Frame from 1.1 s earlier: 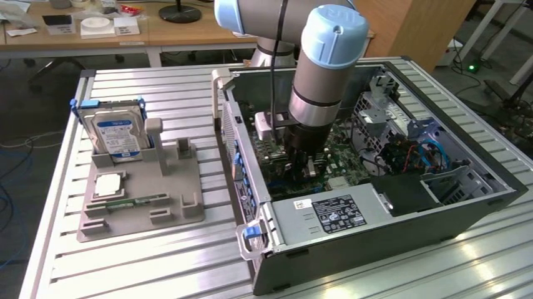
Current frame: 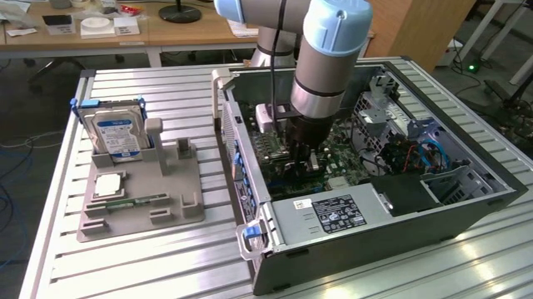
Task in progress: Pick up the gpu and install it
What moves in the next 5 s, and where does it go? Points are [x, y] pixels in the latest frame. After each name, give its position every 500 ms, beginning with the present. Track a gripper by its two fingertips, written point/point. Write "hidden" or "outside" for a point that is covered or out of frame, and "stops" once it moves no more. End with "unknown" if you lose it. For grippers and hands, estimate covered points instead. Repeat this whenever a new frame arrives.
gripper: [292, 168]/[296, 179] [294, 162]/[298, 173] [296, 156]/[301, 166] [298, 152]/[302, 163] [299, 155]/[301, 160] [300, 158]/[300, 158] [300, 158]/[300, 158] [300, 158]/[300, 158] [300, 158]/[300, 158] [295, 158]/[295, 159] [293, 158]/[293, 158]

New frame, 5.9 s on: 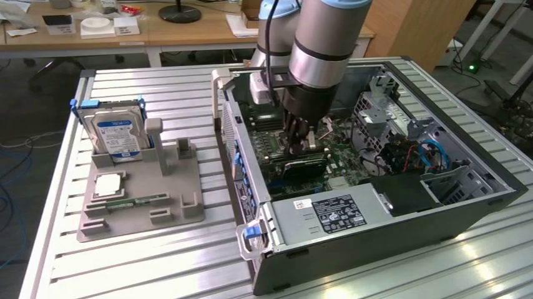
gripper: [290, 157]/[290, 157] [285, 157]/[285, 157] [280, 158]/[280, 158] [274, 159]/[274, 159] [270, 159]/[270, 159] [266, 159]/[266, 159] [260, 160]/[260, 160] [257, 160]/[257, 160] [257, 160]/[257, 160] [261, 160]/[261, 160] [261, 153]/[261, 154]

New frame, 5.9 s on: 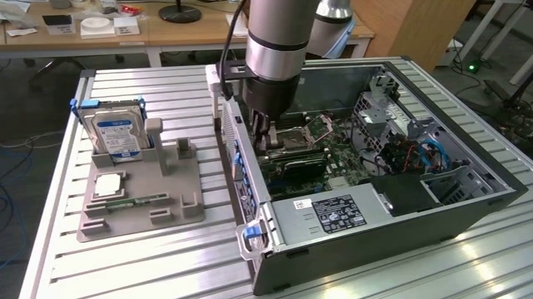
gripper: [258, 154]/[258, 154] [257, 155]/[257, 156] [258, 157]/[258, 158] [258, 159]/[258, 159] [259, 160]/[259, 161] [257, 161]/[257, 161] [258, 160]/[258, 160] [261, 161]/[261, 161] stops

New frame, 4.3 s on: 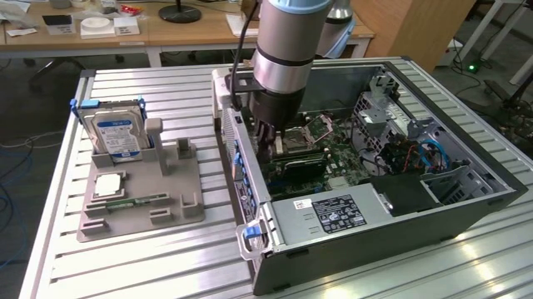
gripper: [262, 162]/[262, 162] [262, 163]/[262, 164] [262, 165]/[262, 165] [261, 165]/[261, 166] [262, 161]/[262, 161] [262, 156]/[262, 156] [263, 152]/[263, 152] [263, 151]/[263, 151] [260, 151]/[261, 152] stops

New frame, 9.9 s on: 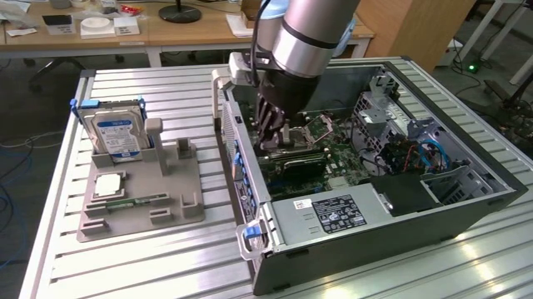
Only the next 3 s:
gripper: [259, 154]/[259, 154] [257, 154]/[257, 155] [256, 156]/[256, 156] [257, 157]/[257, 158] [262, 157]/[262, 157] [269, 157]/[269, 157] [276, 156]/[276, 156]

